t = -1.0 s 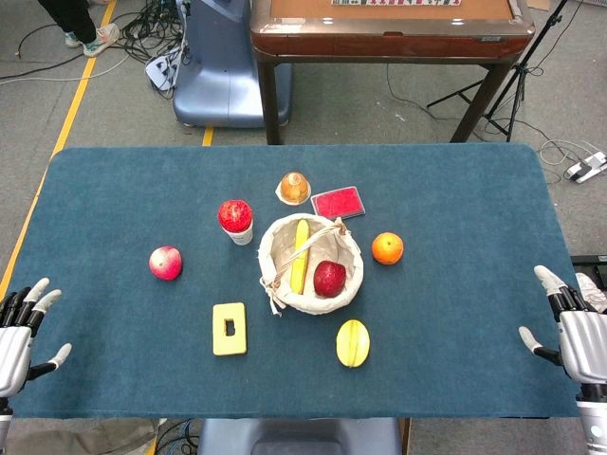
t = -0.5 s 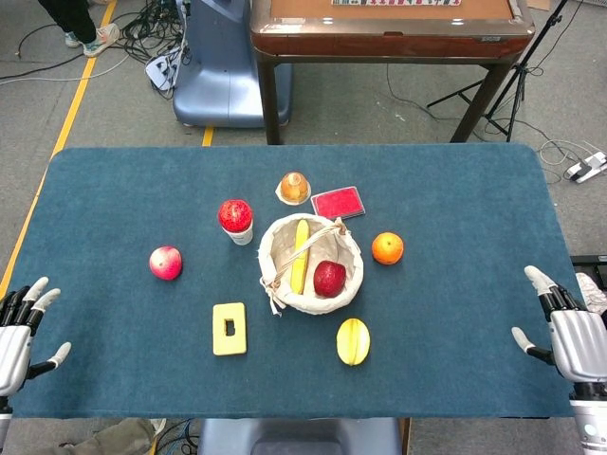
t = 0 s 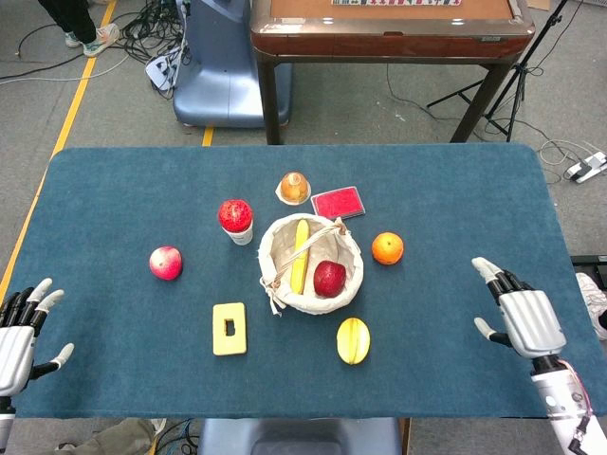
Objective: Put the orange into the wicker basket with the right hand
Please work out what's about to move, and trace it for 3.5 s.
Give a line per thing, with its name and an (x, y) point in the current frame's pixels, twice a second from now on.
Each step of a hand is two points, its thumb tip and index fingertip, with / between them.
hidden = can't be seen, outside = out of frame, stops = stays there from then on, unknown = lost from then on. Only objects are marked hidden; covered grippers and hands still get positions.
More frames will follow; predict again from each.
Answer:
orange: (387, 248) (387, 248) (387, 248) (389, 250) (398, 255) (383, 268) (331, 276) (291, 272)
left robot hand: (71, 346)/(62, 293) (66, 349)/(56, 295) (62, 352)/(51, 298) stops
right robot hand: (477, 320)/(474, 261) (425, 290)/(410, 234) (396, 274)/(379, 224) (391, 272)/(376, 226) (399, 275)/(385, 235) (385, 288)/(369, 248) (359, 297)/(341, 252) (357, 296)/(338, 246)

